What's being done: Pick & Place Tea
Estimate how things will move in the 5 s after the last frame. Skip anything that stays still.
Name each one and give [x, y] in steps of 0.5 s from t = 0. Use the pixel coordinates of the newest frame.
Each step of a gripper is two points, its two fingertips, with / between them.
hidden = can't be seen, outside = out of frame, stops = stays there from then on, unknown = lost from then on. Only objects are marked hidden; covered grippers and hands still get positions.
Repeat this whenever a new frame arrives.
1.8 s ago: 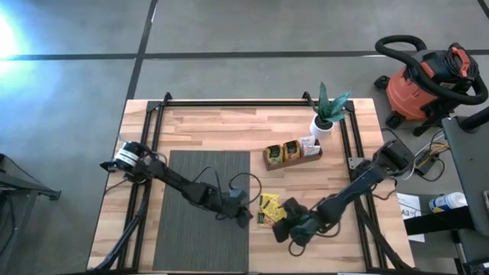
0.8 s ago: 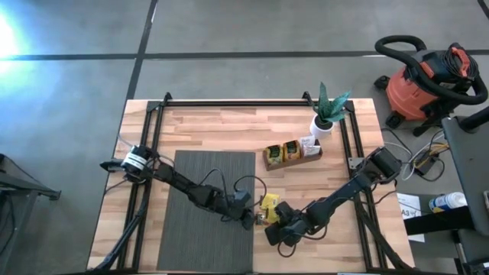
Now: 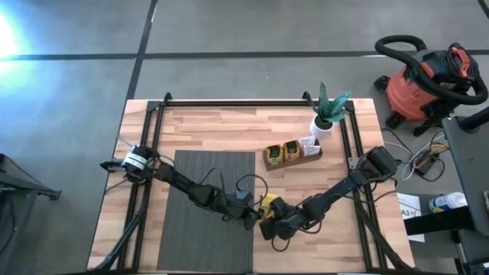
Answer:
orange tea packet: [261, 215] [261, 215] [267, 216] [277, 210] [286, 172] [290, 148] stops
robot's left gripper: [258, 214]/[261, 218] [262, 213]/[262, 213] [267, 215]/[267, 215] [271, 210]/[272, 210] [282, 164]/[282, 164] [288, 143]/[288, 143] [292, 150]/[292, 150] [289, 152]/[289, 152] [293, 148]/[294, 152] [282, 176]/[282, 181] [256, 193]/[257, 196]
robot's right gripper: [264, 224]/[265, 223] [263, 225]/[265, 224] [263, 226]/[264, 225] [290, 216]/[291, 215] [304, 220]/[306, 219] [308, 220]/[310, 220] [308, 219]/[310, 218] [309, 219]/[311, 218] [309, 219]/[311, 218] [305, 222]/[307, 222] [287, 218]/[289, 217]

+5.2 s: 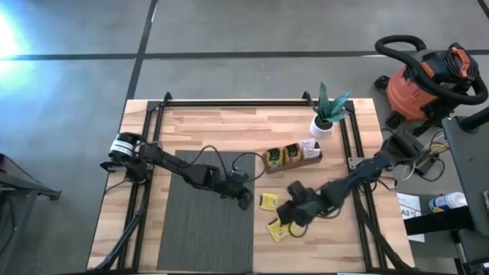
robot's left gripper: [251, 193]/[253, 196] [254, 194]/[256, 196] [256, 192]/[258, 194] [259, 196]/[261, 198] [257, 198]/[259, 200] [262, 198]/[264, 201] [261, 201]/[263, 203] [257, 198]/[259, 200] [252, 195]/[254, 198] [256, 198]/[258, 200] [257, 194]/[259, 196]
robot's right gripper: [283, 208]/[284, 207] [275, 206]/[276, 205] stops

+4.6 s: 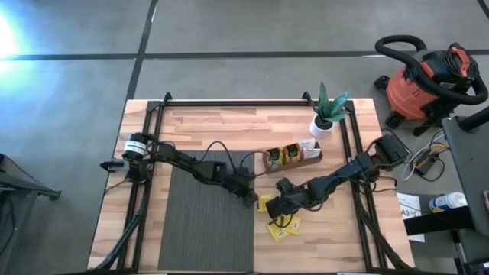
robot's left gripper: [257, 197]/[258, 199] [257, 195]/[259, 197] [255, 193]/[257, 195] [257, 195]/[259, 197] [255, 200]/[257, 202] [258, 203]/[260, 205] [258, 210]/[259, 211] [258, 211]/[259, 212] [265, 210]/[265, 210] [270, 204]/[270, 204] [262, 207]/[262, 207]

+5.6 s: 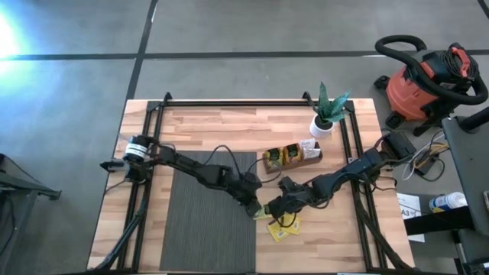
yellow tea packet: [262, 212] [260, 211] [260, 212] [261, 213] [262, 213] [264, 211] [265, 211] [264, 211] [264, 210] [271, 202] [286, 181]
robot's right gripper: [273, 204]/[274, 203] [269, 210]/[273, 208] [266, 213]/[271, 210] [270, 211]/[273, 209] [272, 209]/[272, 209] [280, 198]/[280, 198] [273, 213]/[276, 211] [271, 216]/[277, 212] [269, 213]/[272, 210] [273, 207]/[273, 207] [290, 186]/[290, 186]

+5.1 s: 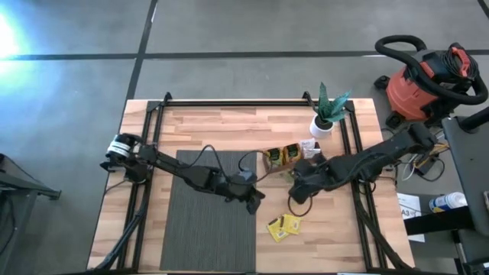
yellow tea packet: [290, 176] [283, 167] [277, 159] [273, 157] stops
robot's left gripper: [265, 197]/[265, 197] [266, 186]/[266, 186] [263, 158]/[263, 158] [261, 146]/[261, 146] [260, 140]/[260, 140] [259, 139]/[259, 139] [259, 140]/[259, 140] [259, 140]/[259, 140] [259, 140]/[259, 140] [257, 161]/[257, 161] [258, 177]/[258, 177]
robot's right gripper: [295, 179]/[295, 179] [301, 155]/[301, 155] [287, 154]/[287, 154] [283, 157]/[283, 157] [279, 160]/[279, 160] [279, 158]/[279, 158] [277, 158]/[277, 158] [279, 165]/[279, 164] [278, 163]/[276, 156] [290, 170]/[292, 164] [300, 203]/[301, 198]

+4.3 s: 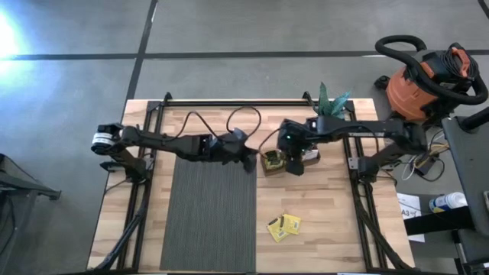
robot's left gripper: [258, 151]/[258, 151] [256, 169]/[256, 169] [258, 188]/[258, 188] [259, 201]/[259, 201] [276, 214]/[276, 214] [282, 211]/[282, 211] [281, 206]/[281, 206] [274, 212]/[277, 214] [276, 217]/[279, 219] stops
robot's right gripper: [283, 160]/[283, 153] [296, 190]/[298, 185] [300, 213]/[301, 207] [291, 223]/[293, 217] [293, 233]/[296, 228] [297, 231]/[300, 226] [297, 233]/[300, 228] [291, 228]/[295, 223] [289, 226]/[293, 221] [285, 223]/[289, 218] [285, 223]/[288, 218]

